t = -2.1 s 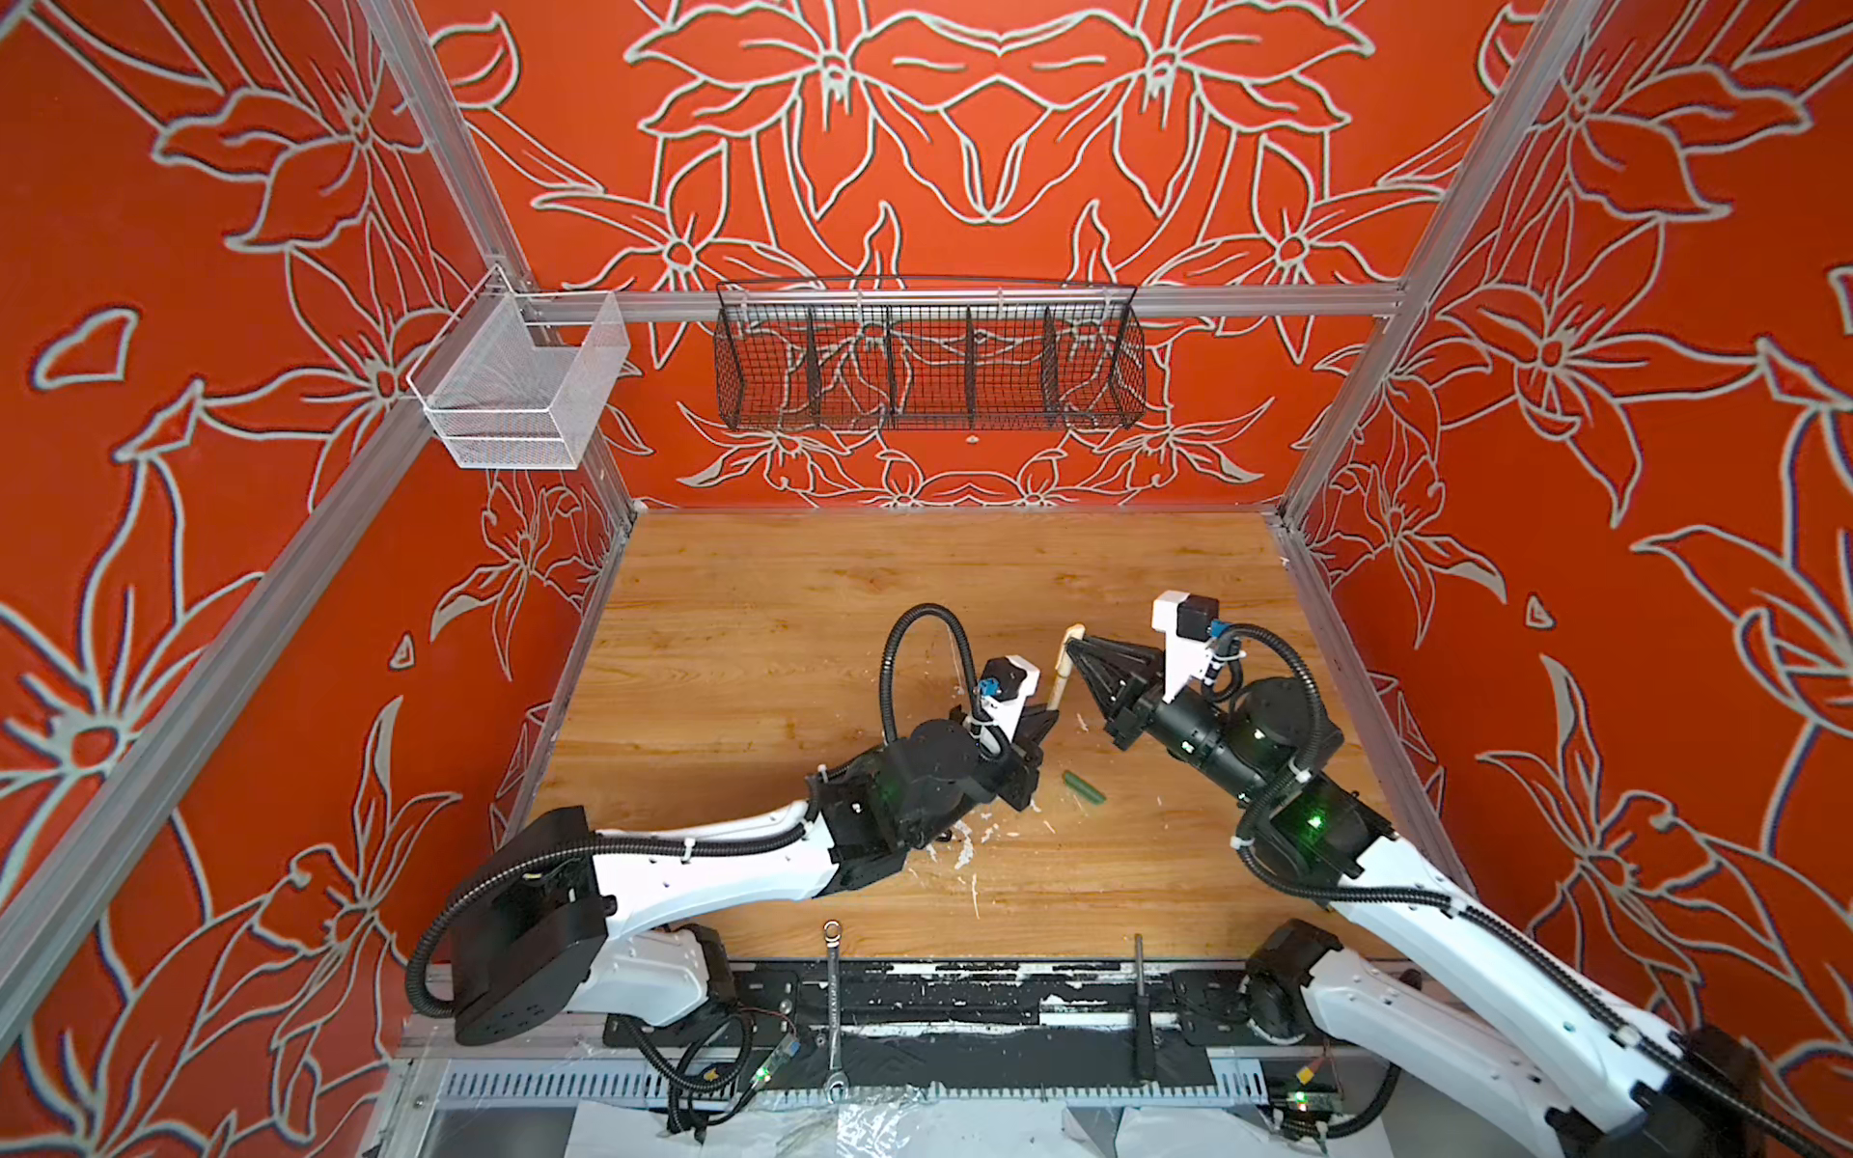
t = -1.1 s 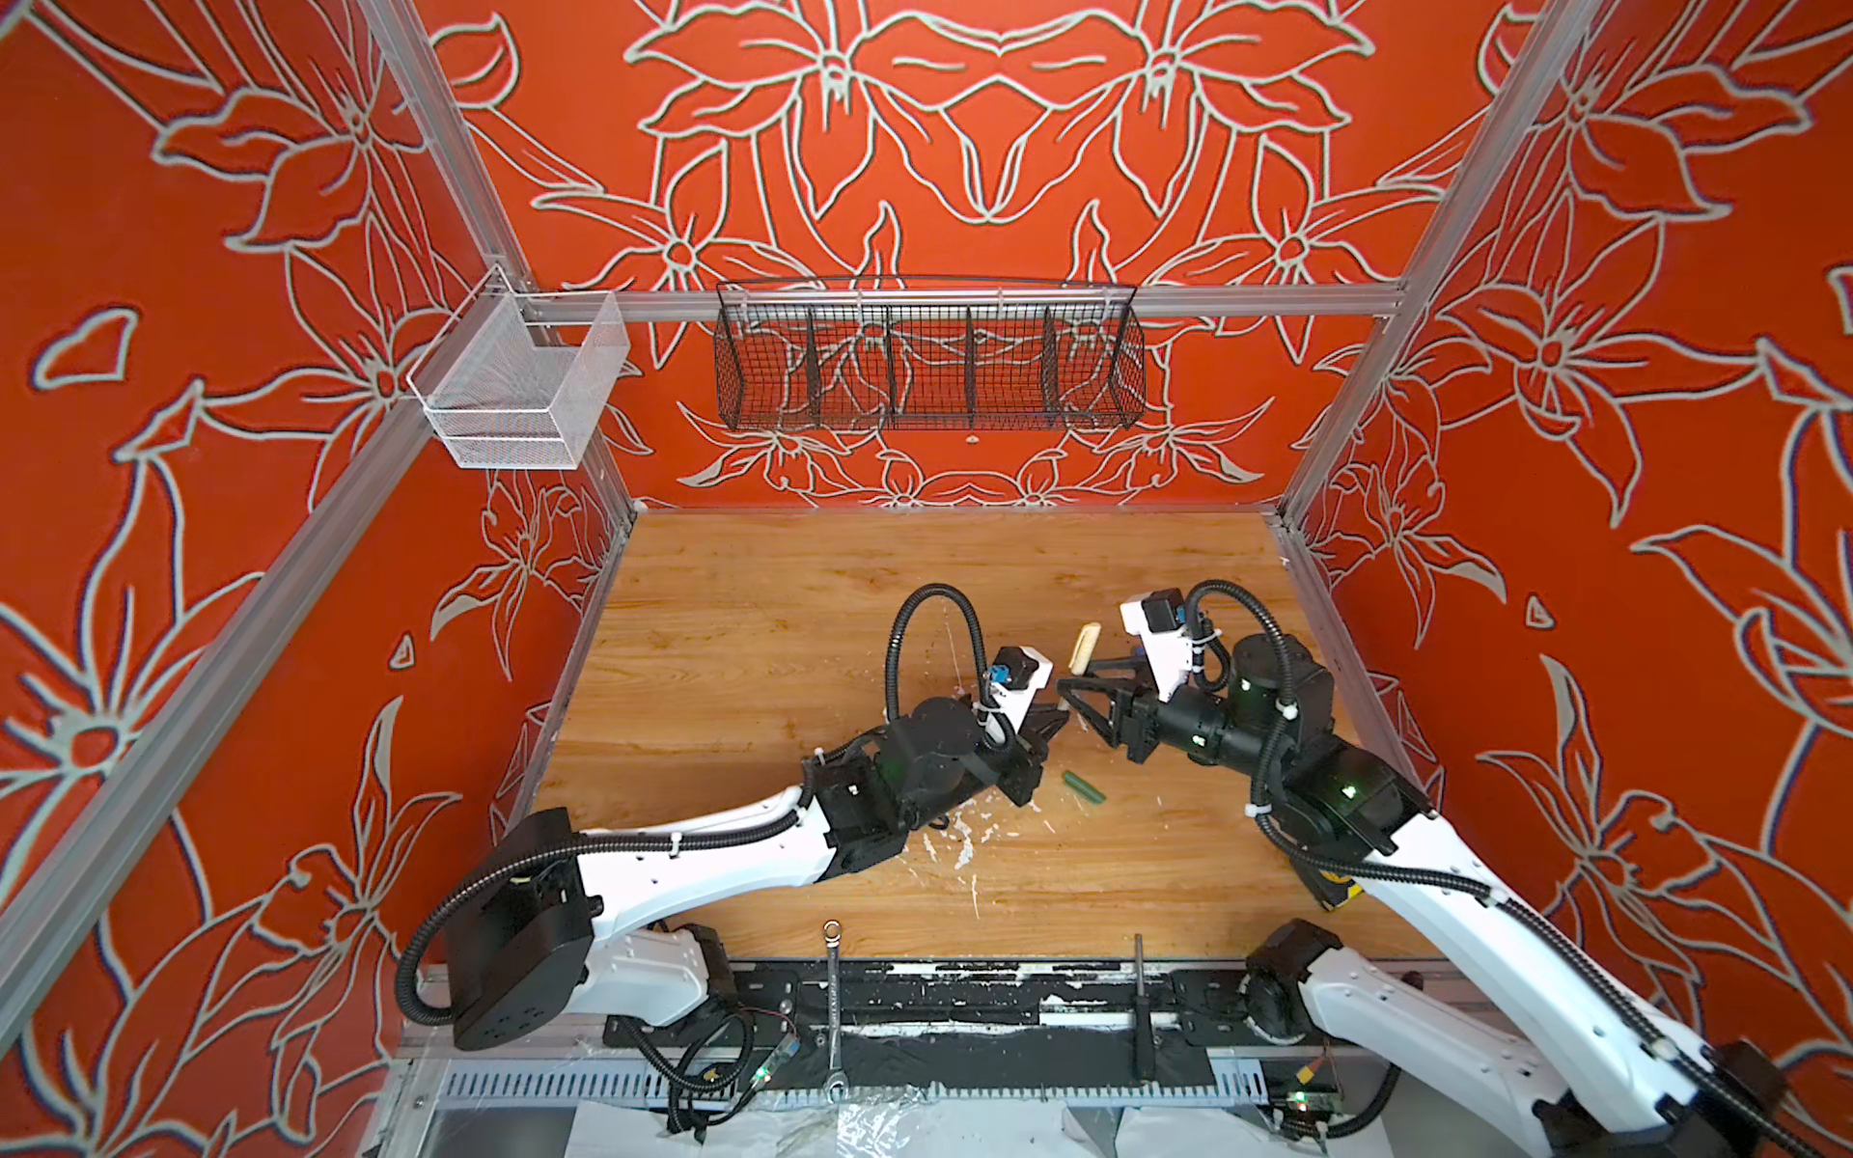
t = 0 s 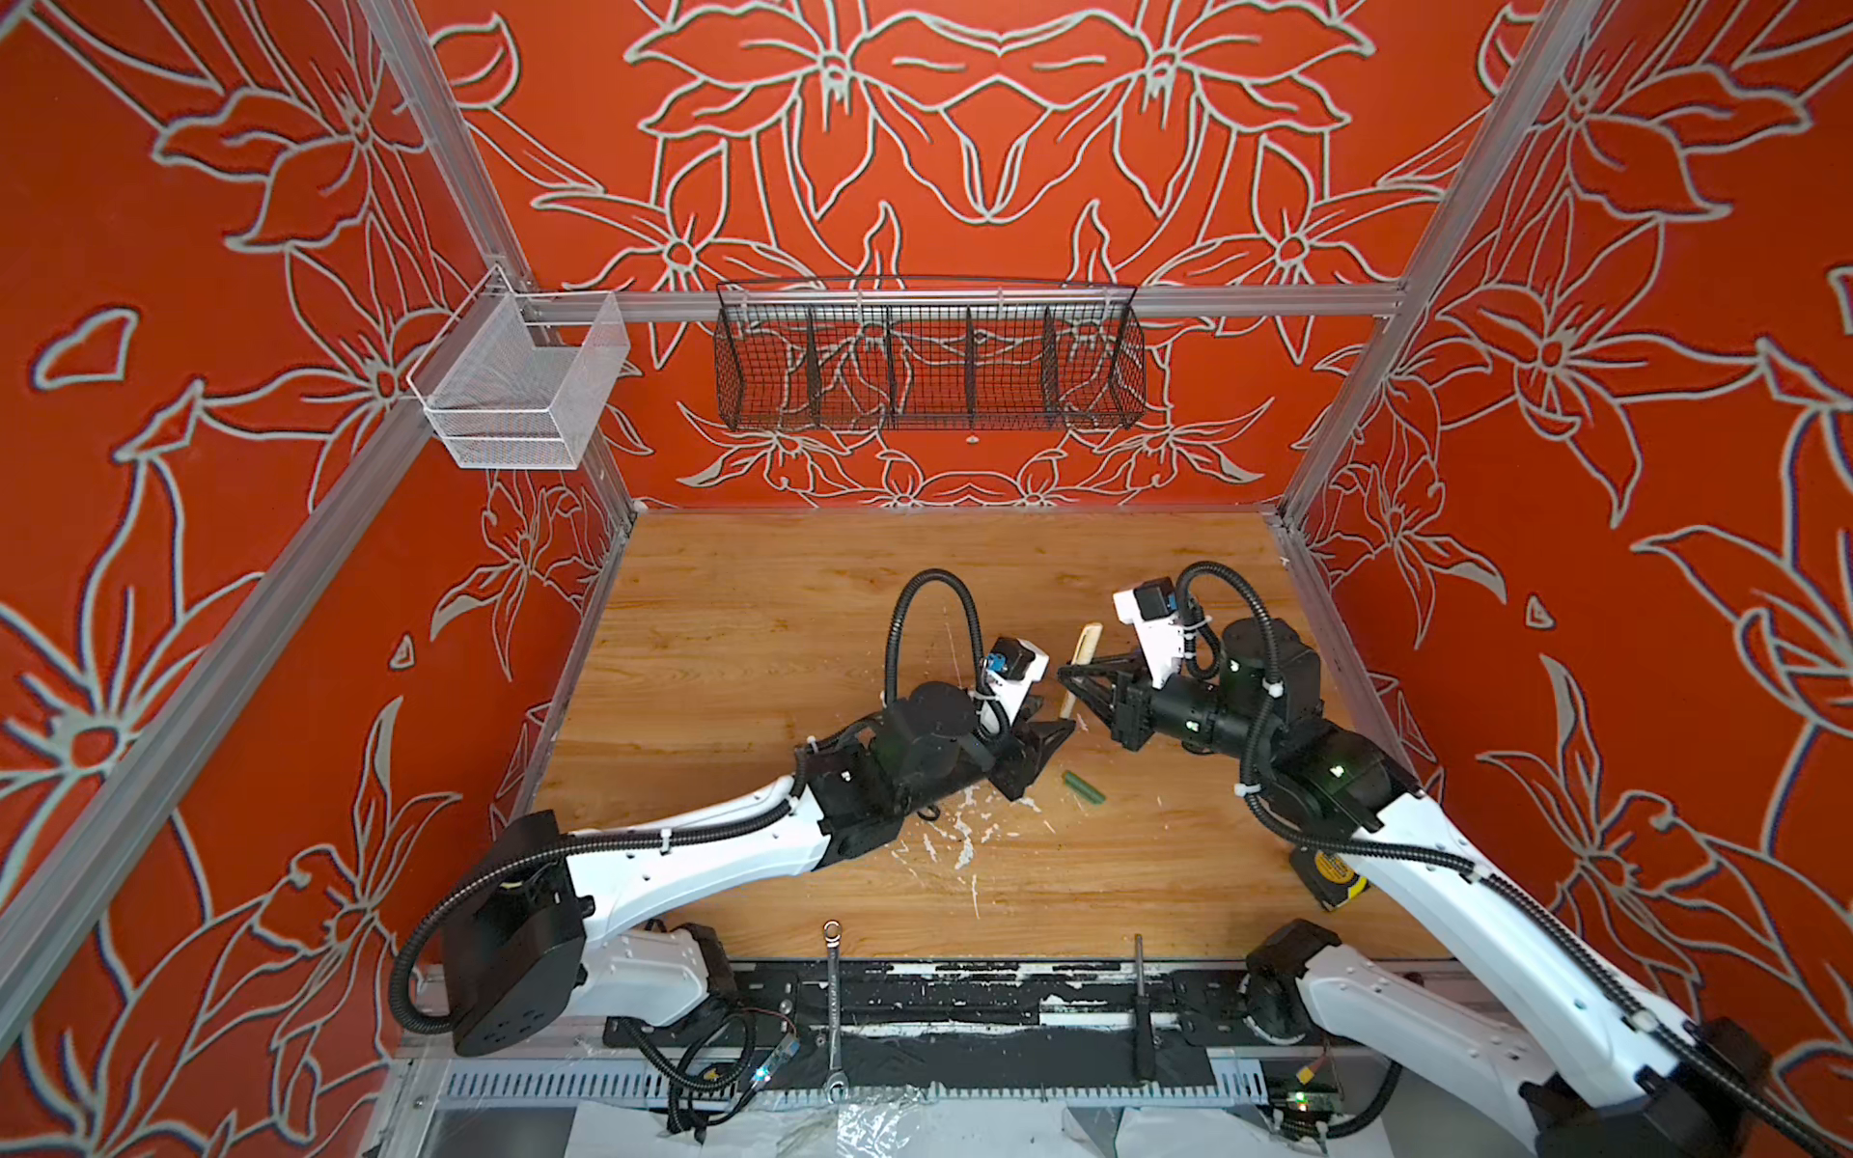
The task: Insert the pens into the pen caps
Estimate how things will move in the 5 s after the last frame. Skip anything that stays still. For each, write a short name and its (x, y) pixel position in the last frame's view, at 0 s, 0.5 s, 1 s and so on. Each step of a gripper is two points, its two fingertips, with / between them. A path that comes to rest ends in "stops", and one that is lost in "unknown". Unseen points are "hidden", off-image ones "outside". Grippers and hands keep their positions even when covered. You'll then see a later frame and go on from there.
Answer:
robot's left gripper: (1045, 702)/(1071, 724) (1039, 726)/(1063, 753) (1047, 737)/(1064, 755) (1046, 736)/(1061, 751) (1052, 738)/(1054, 740) (1047, 726)/(1066, 743) (1054, 730)/(1065, 740) (1053, 734)/(1056, 736) stops

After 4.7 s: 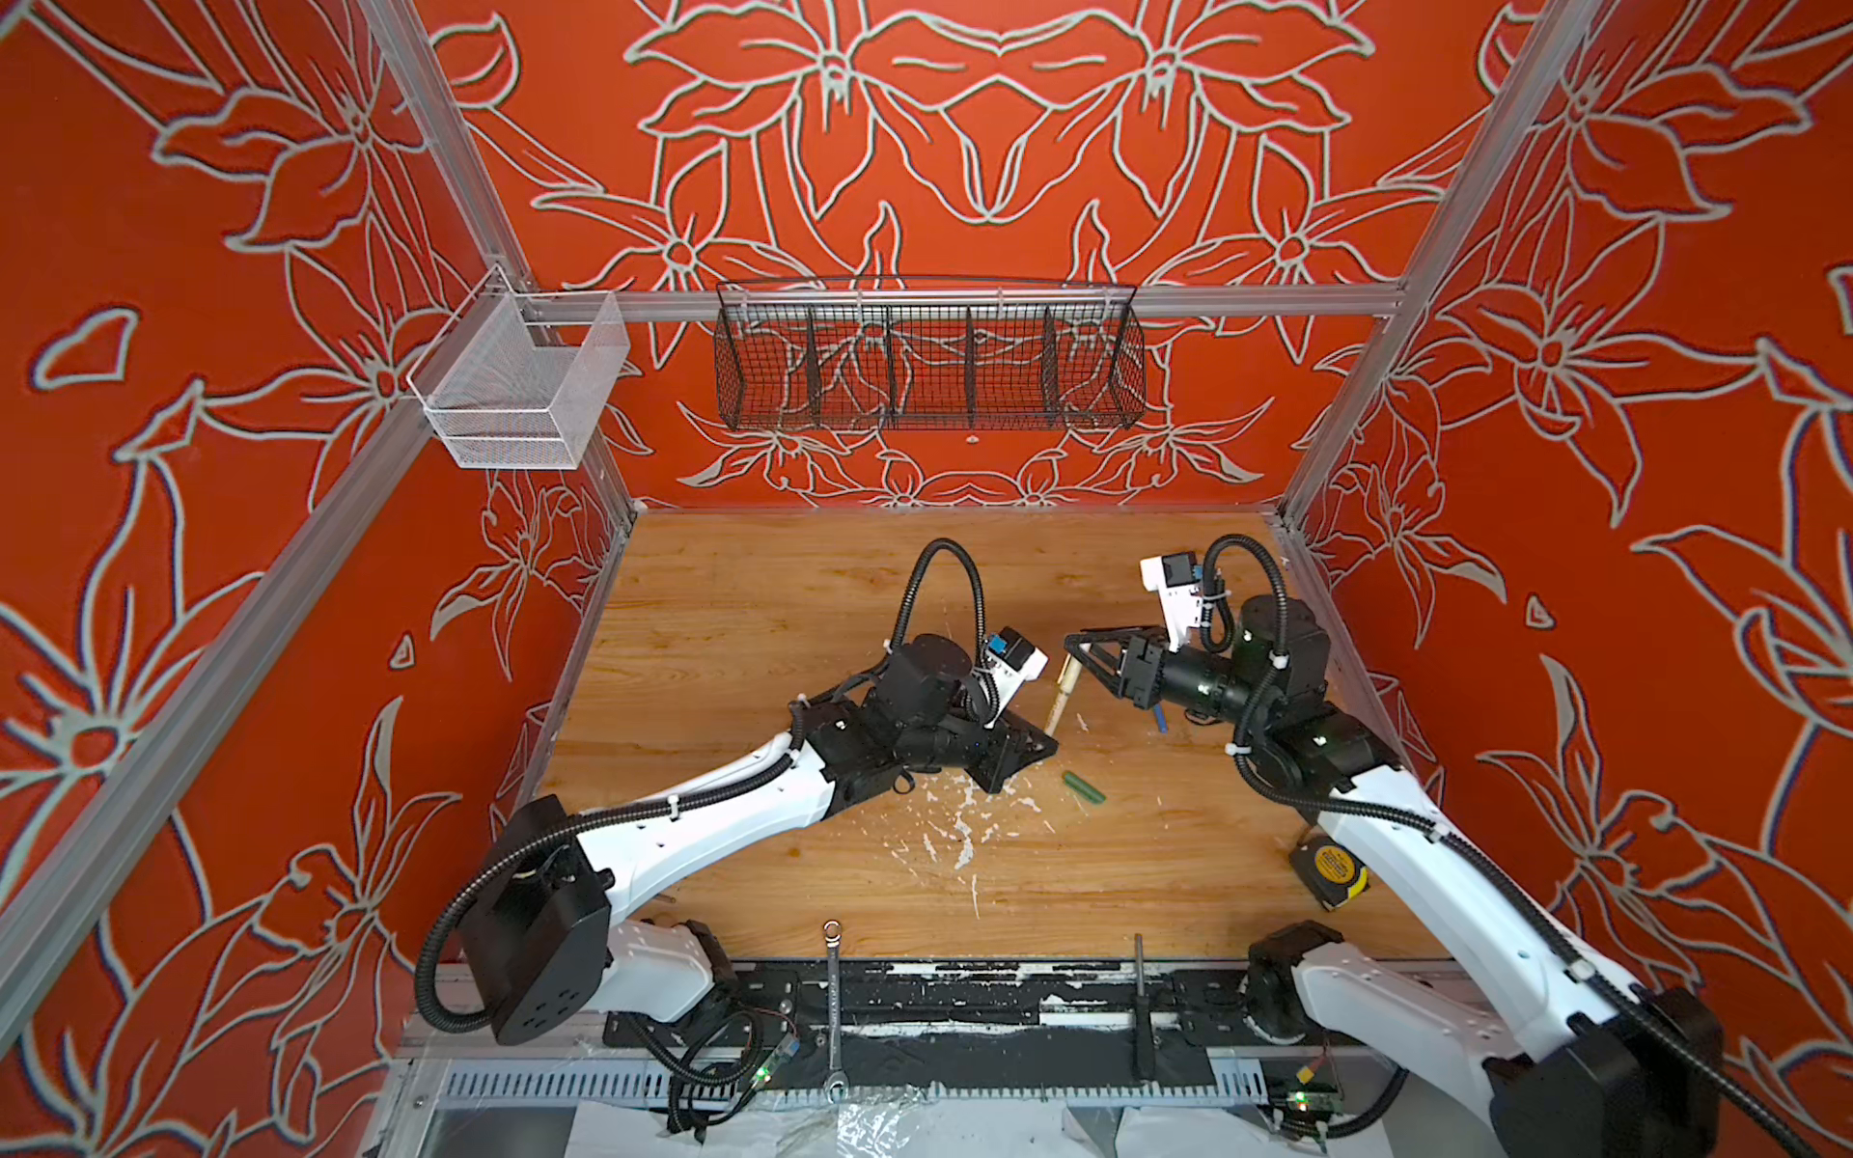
beige pen: (1054, 715) (1057, 718) (1063, 706) (1057, 791) (1060, 892) hidden hidden hidden hidden hidden hidden
beige pen cap: (1071, 669) (1074, 672) (1080, 660) (1075, 719) (1072, 723) (1092, 713) (1122, 733) (1152, 753) (1152, 753) (1142, 721) (1128, 681)
robot's left gripper: (1049, 744)/(1052, 747) (1051, 745)/(1054, 747) (1052, 728)/(1054, 730) (1068, 704)/(1070, 705) (1045, 632)/(1046, 632) (999, 728)/(1037, 746) (1034, 906)/(1076, 934) (1051, 952)/(1075, 967) (1057, 955)/(1075, 967) (1054, 939)/(1057, 941) (1009, 802)/(1011, 803)
robot's right gripper: (1068, 641)/(1080, 637) (1069, 640)/(1073, 639) (1077, 635)/(1081, 634) (1086, 644)/(1090, 645) (1076, 693)/(1081, 695) (1091, 687)/(1097, 690) (1131, 701)/(1138, 703) (1142, 730)/(1149, 732) (1143, 730)/(1150, 733) (1145, 730)/(1151, 733) (1126, 671)/(1131, 673)

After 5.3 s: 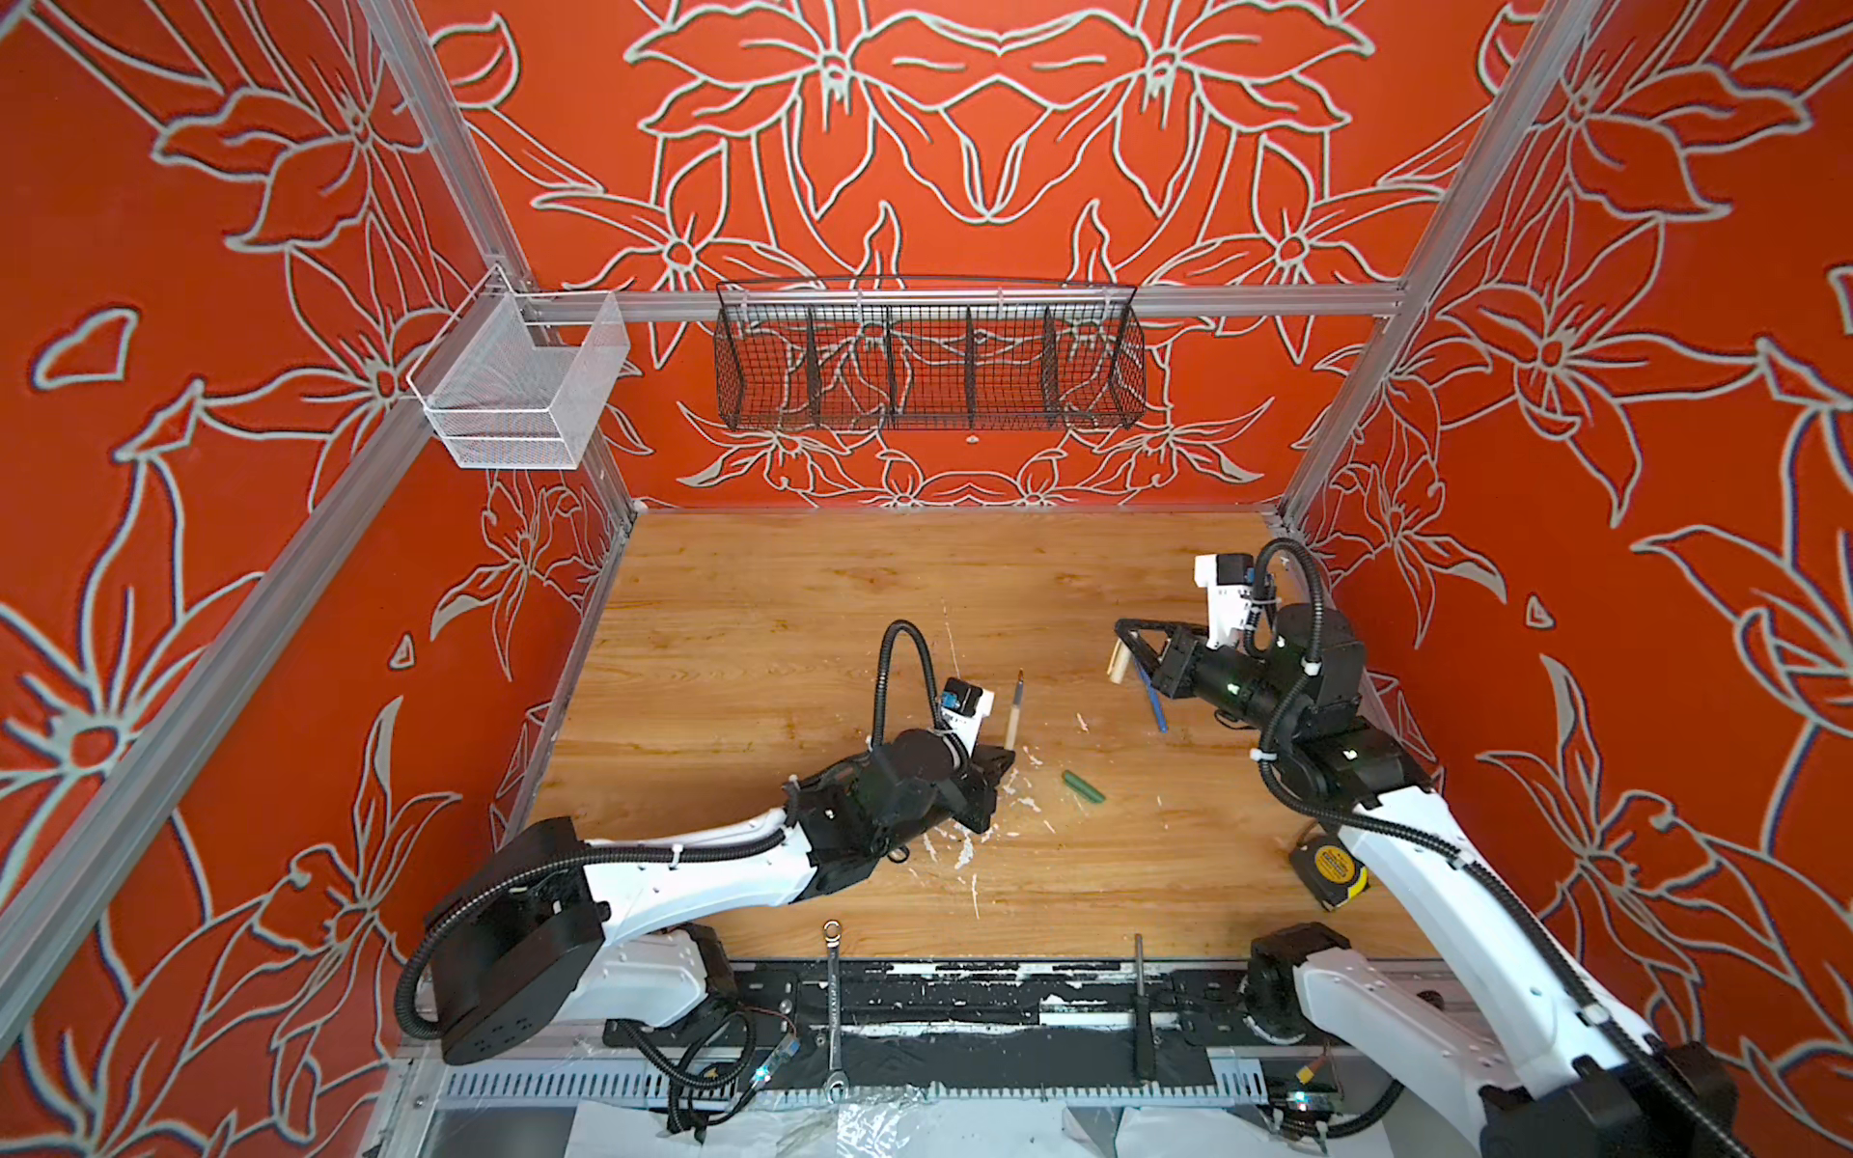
beige pen: (1013, 724) (1046, 719) (1074, 706) (1080, 713) (1067, 705) (1057, 699) stops
beige pen cap: (1121, 657) (1101, 643) (1089, 631) (1104, 622) (1095, 641) (1096, 633) (1093, 627) (1082, 624) (1075, 628) (1074, 637) (1074, 643)
robot's left gripper: (1007, 755)/(1009, 756) (1049, 738)/(1051, 740) (1067, 738)/(1068, 739) (1066, 752)/(1068, 754) (1049, 735)/(1051, 736) stops
robot's right gripper: (1118, 627)/(1123, 627) (1077, 598)/(1082, 596) (1081, 599)/(1086, 597) (1098, 584)/(1104, 582) (1090, 614)/(1095, 612) (1096, 607)/(1102, 605) (1089, 593)/(1095, 591) (1080, 589)/(1085, 588) (1072, 597)/(1078, 595) (1071, 608)/(1077, 606) (1071, 613)/(1076, 611)

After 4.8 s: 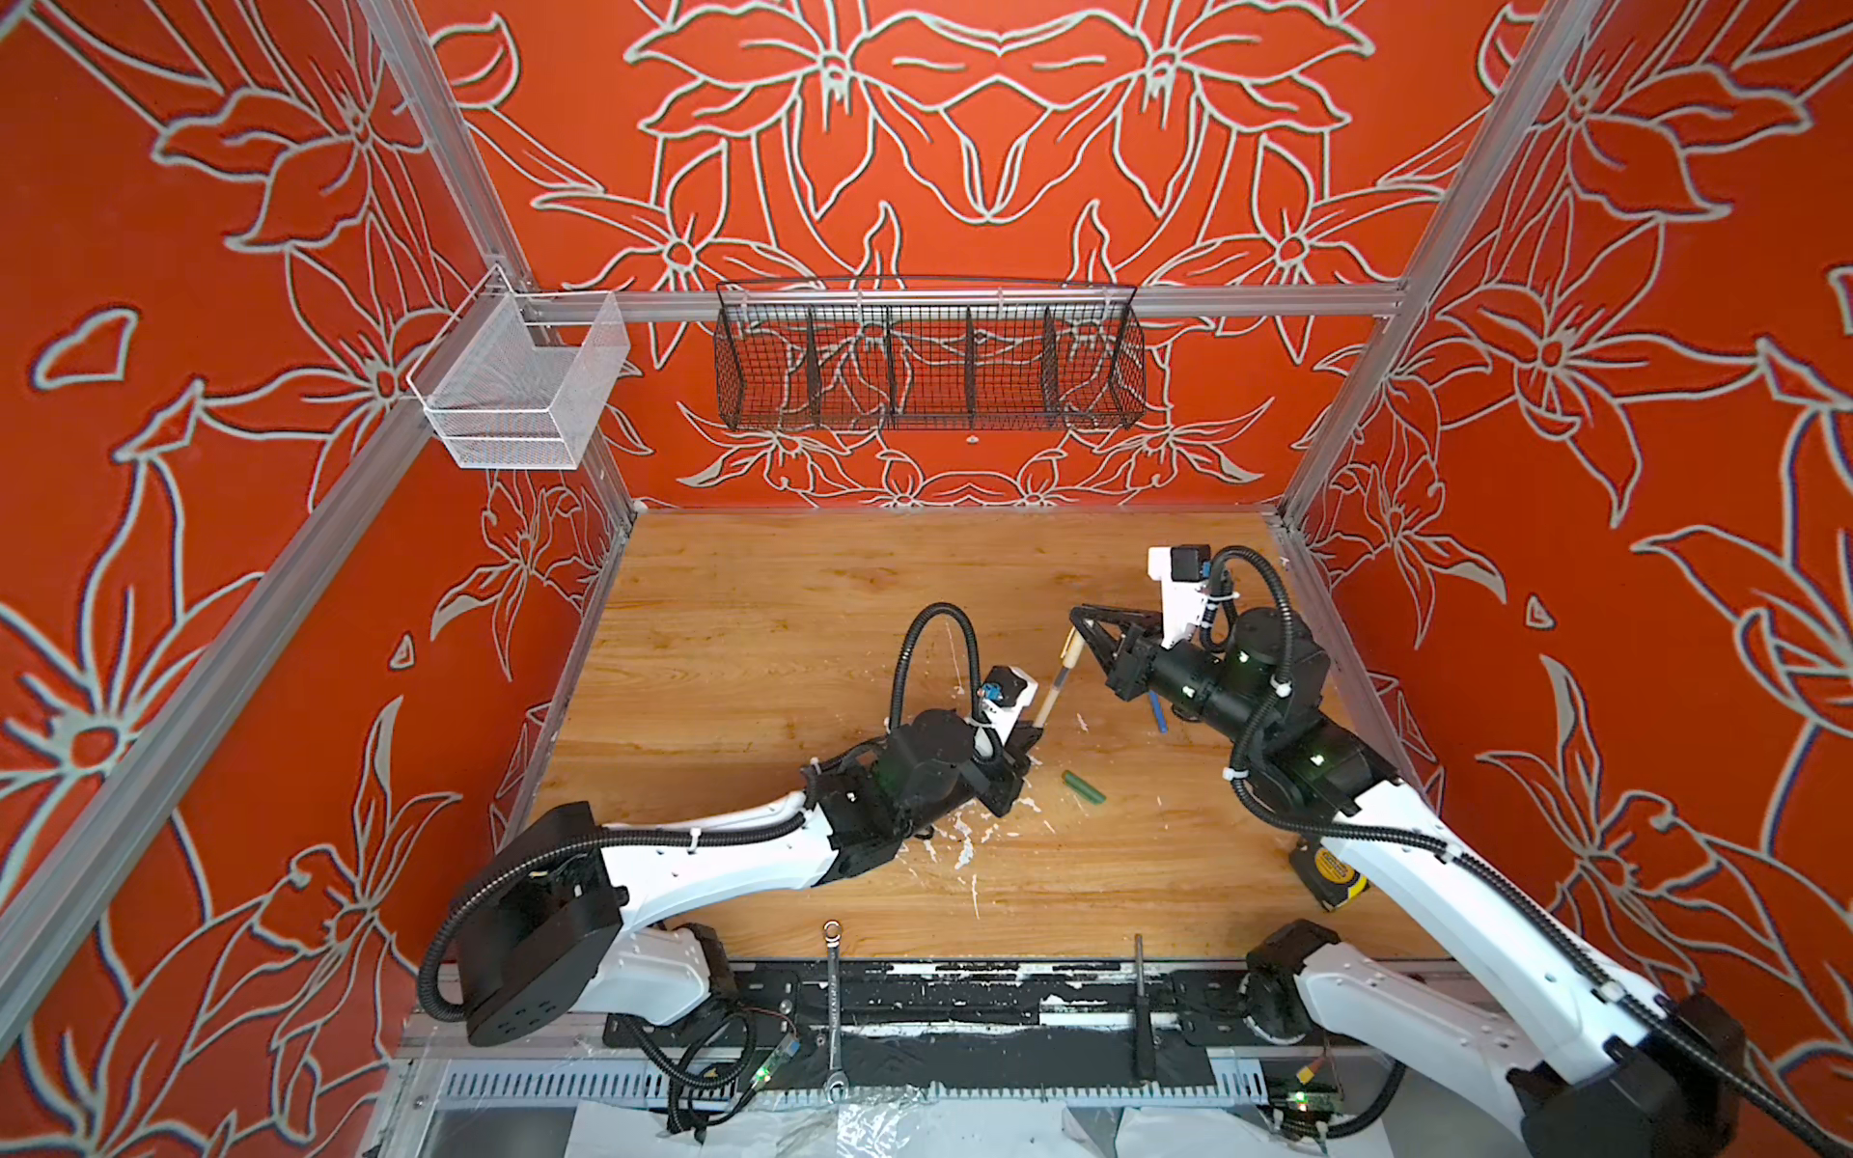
robot's left gripper: (1035, 727)/(1037, 729) (1039, 728)/(1040, 730) (1039, 716)/(1041, 717) (1059, 691)/(1061, 692) (1057, 699)/(1059, 701) (1056, 703)/(1058, 705) (1054, 702)/(1058, 706) (1036, 692)/(1070, 724) (1034, 698)/(1065, 729) (1053, 707)/(1065, 719) (1056, 710)/(1059, 712)
robot's right gripper: (1072, 614)/(1077, 612) (1070, 611)/(1076, 610) (1071, 616)/(1076, 614) (1072, 635)/(1091, 628) (1081, 653)/(1110, 640) (1053, 658)/(1074, 648) (1051, 649)/(1055, 646) stops

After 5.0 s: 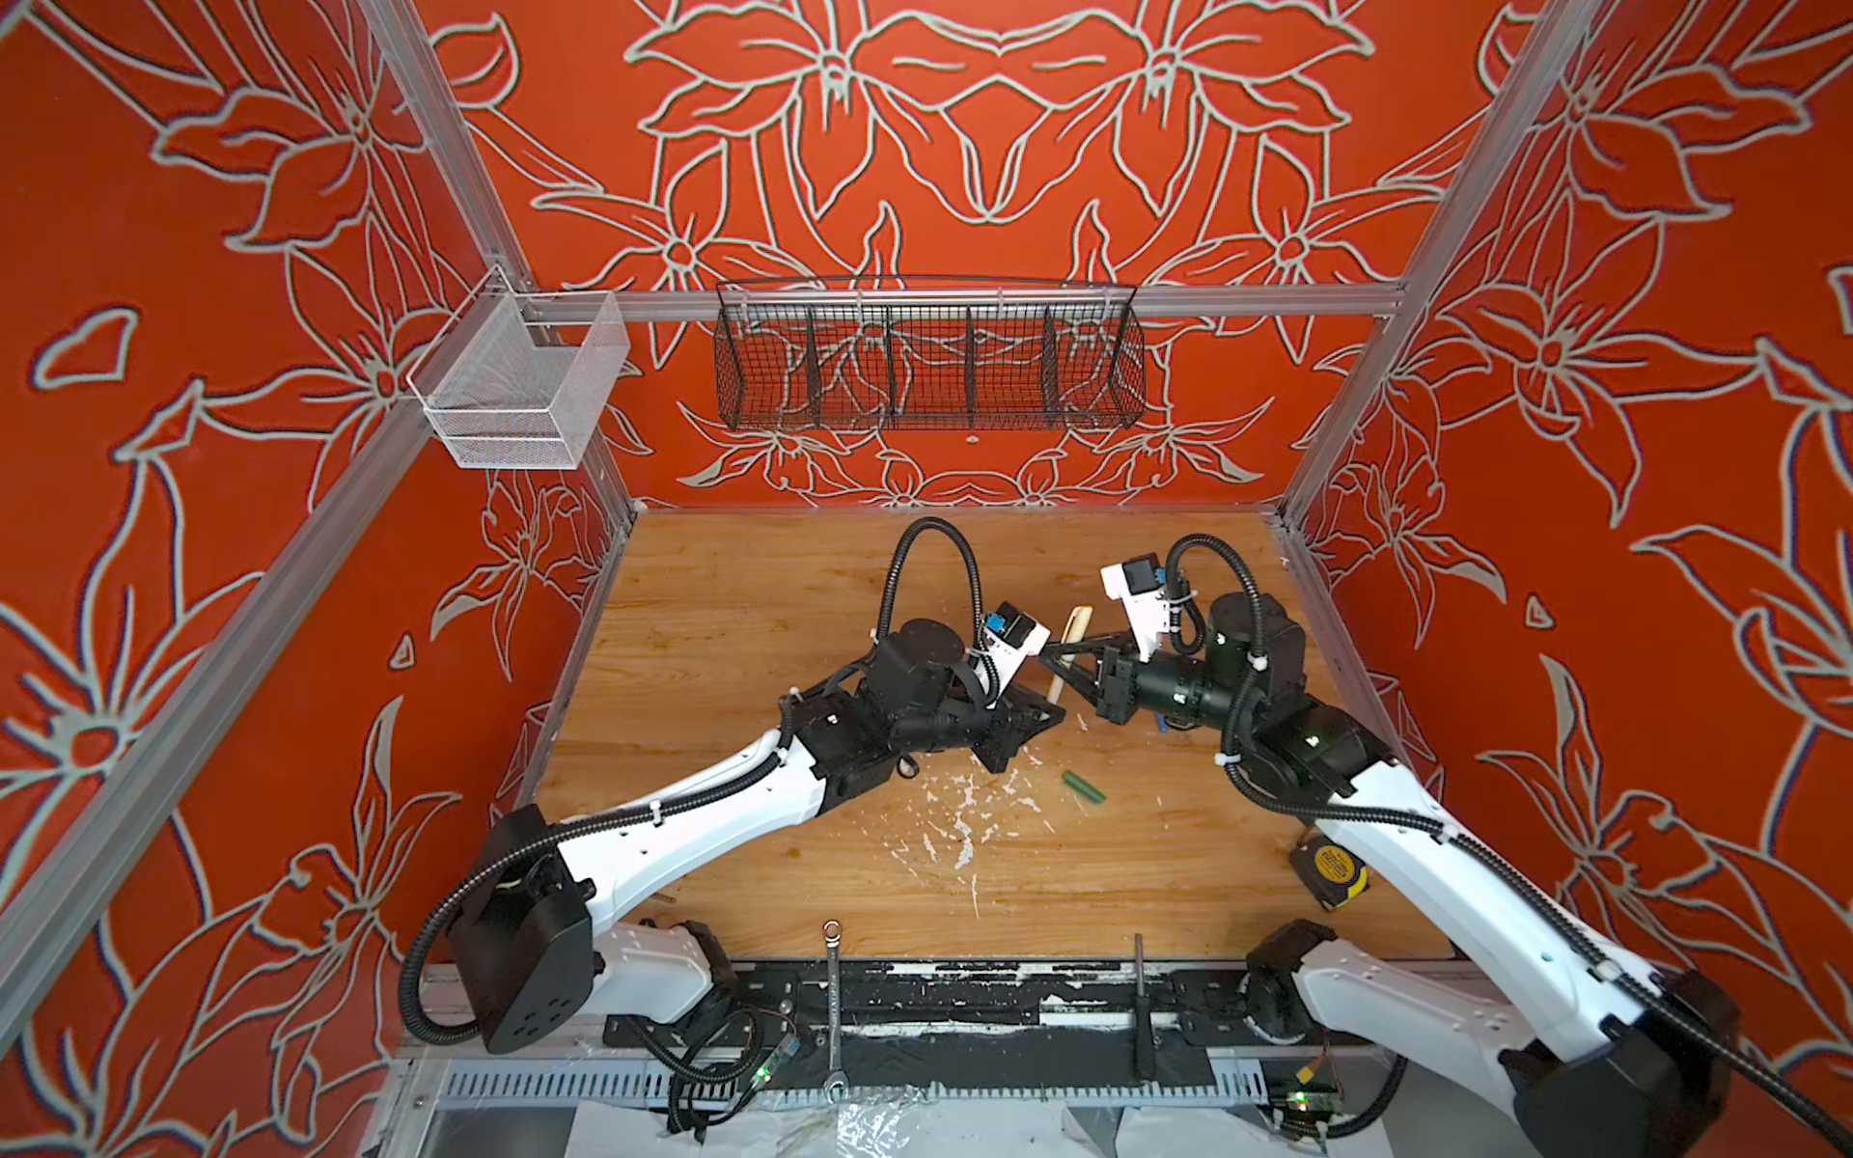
beige pen: (1057, 677) (1054, 669) (1051, 680) (1051, 686) (1052, 685) (1064, 668) (1041, 740) (1005, 874) (1002, 916) hidden hidden
beige pen cap: (1077, 628) (1068, 620) (1065, 634) (1065, 640) (1066, 639) (1078, 625) (1071, 666) (1069, 703) (1091, 698) (1107, 714) (1112, 724)
robot's left gripper: (1056, 710)/(1059, 712) (1052, 703)/(1054, 705) (1050, 713)/(1053, 715) (1051, 716)/(1053, 718) (1050, 716)/(1052, 717) (1052, 688)/(1054, 689) (1064, 647)/(1066, 648) (1013, 600)/(1019, 601) (988, 815)/(1014, 836) (986, 911)/(1014, 938) (989, 928)/(1003, 941)
robot's right gripper: (1042, 653)/(1046, 651) (1066, 658)/(1089, 647) (1071, 618)/(1095, 612) (1058, 609)/(1078, 605) (1056, 606)/(1060, 605) (1061, 590)/(1065, 590) (1078, 629)/(1082, 631) (1073, 665)/(1079, 667) (1086, 669)/(1092, 672) (1105, 690)/(1110, 692) (1109, 697)/(1114, 700)

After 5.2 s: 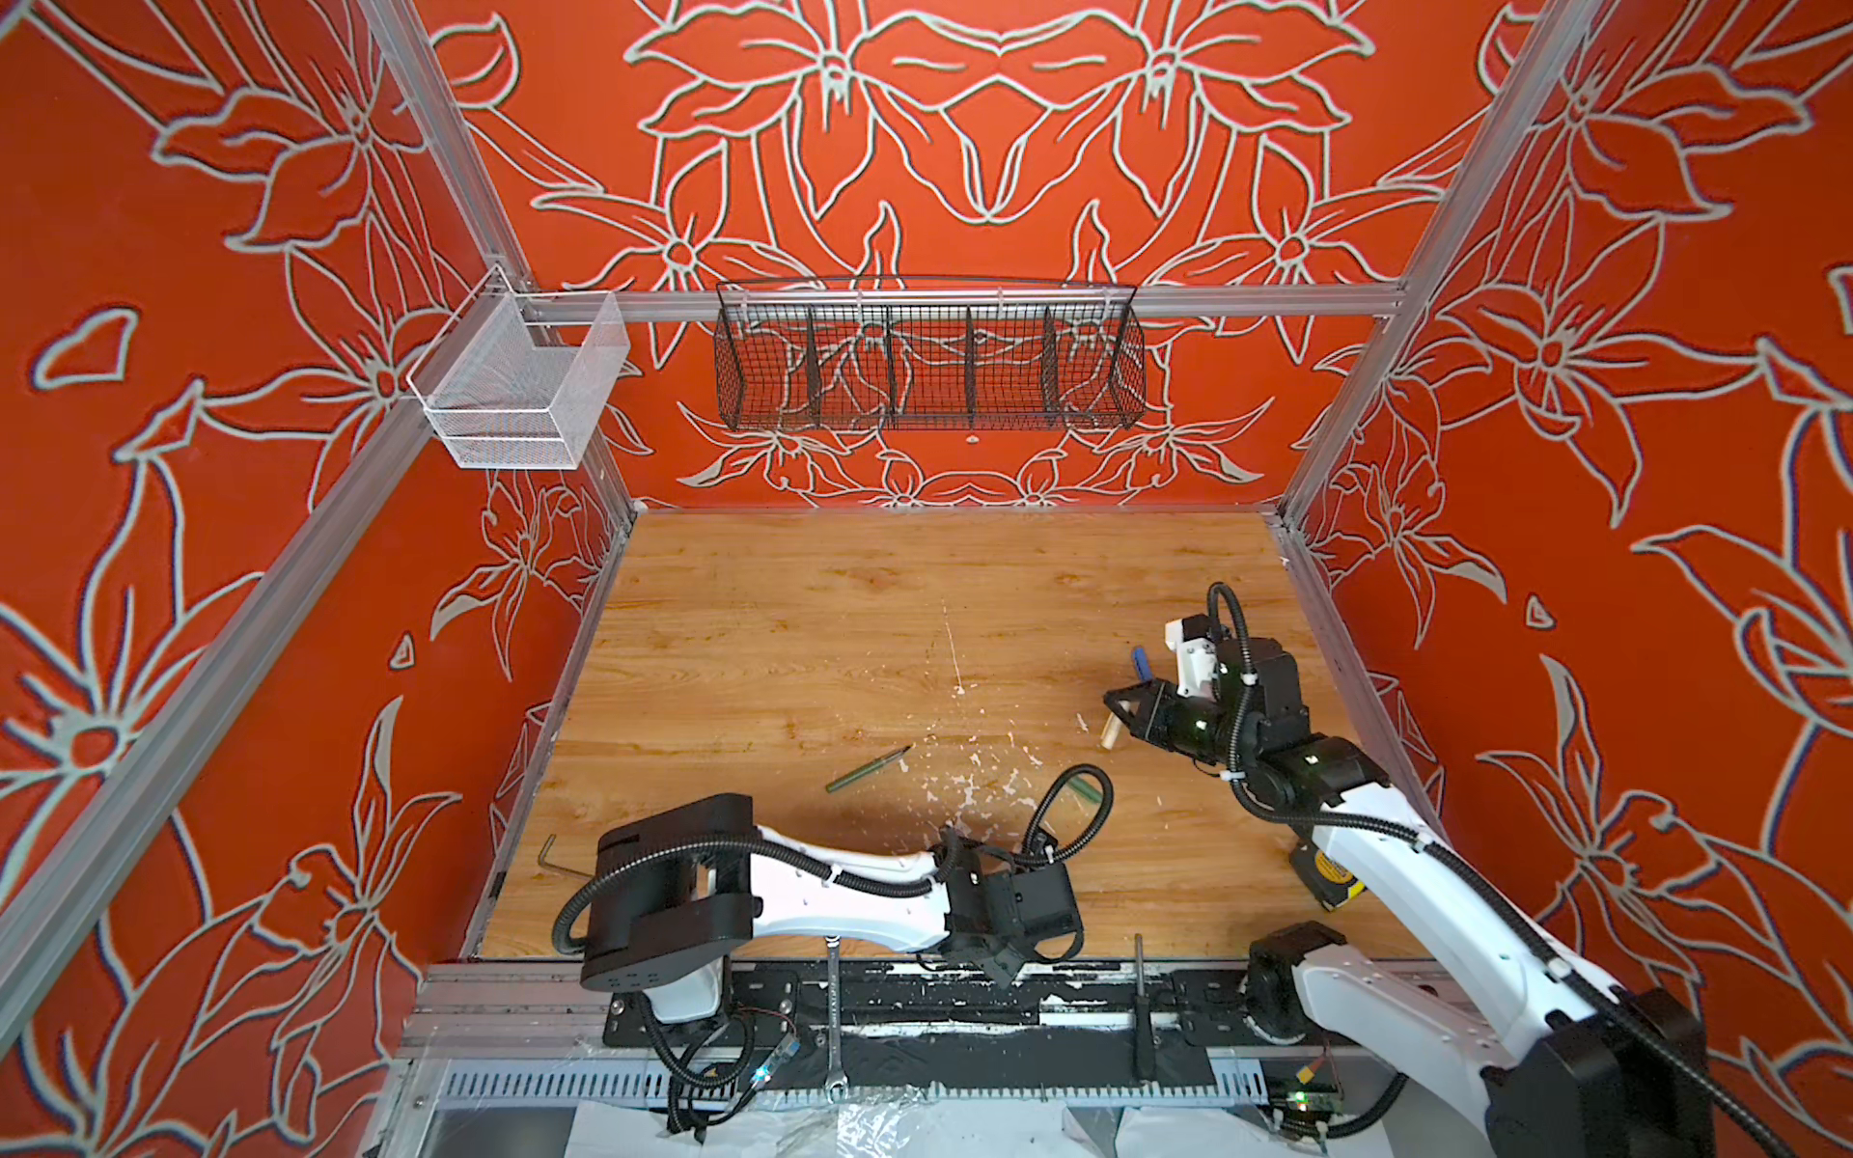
beige pen cap: (1112, 724) (1110, 690) (1109, 651) (1107, 634) (1106, 625) (1106, 617) (1100, 622) (1097, 625) (1115, 602) (1121, 604) (1109, 615)
robot's left gripper: (994, 932)/(1000, 937) (1001, 864)/(1003, 865) (1053, 740)/(1055, 742) (1060, 733)/(1062, 735) (1063, 731)/(1065, 733) (1063, 734)/(1065, 735) (1063, 732)/(1065, 734) (1061, 729)/(1063, 731) stops
robot's right gripper: (1109, 697)/(1114, 700) (1109, 689)/(1115, 691) (1103, 619)/(1108, 619) (1097, 602)/(1102, 601) (1090, 605)/(1094, 604) (1096, 586)/(1101, 586) (1091, 592)/(1096, 592) (1088, 597)/(1093, 597) (1110, 564)/(1115, 563) (1105, 581)/(1110, 579) (1089, 587)/(1094, 585)

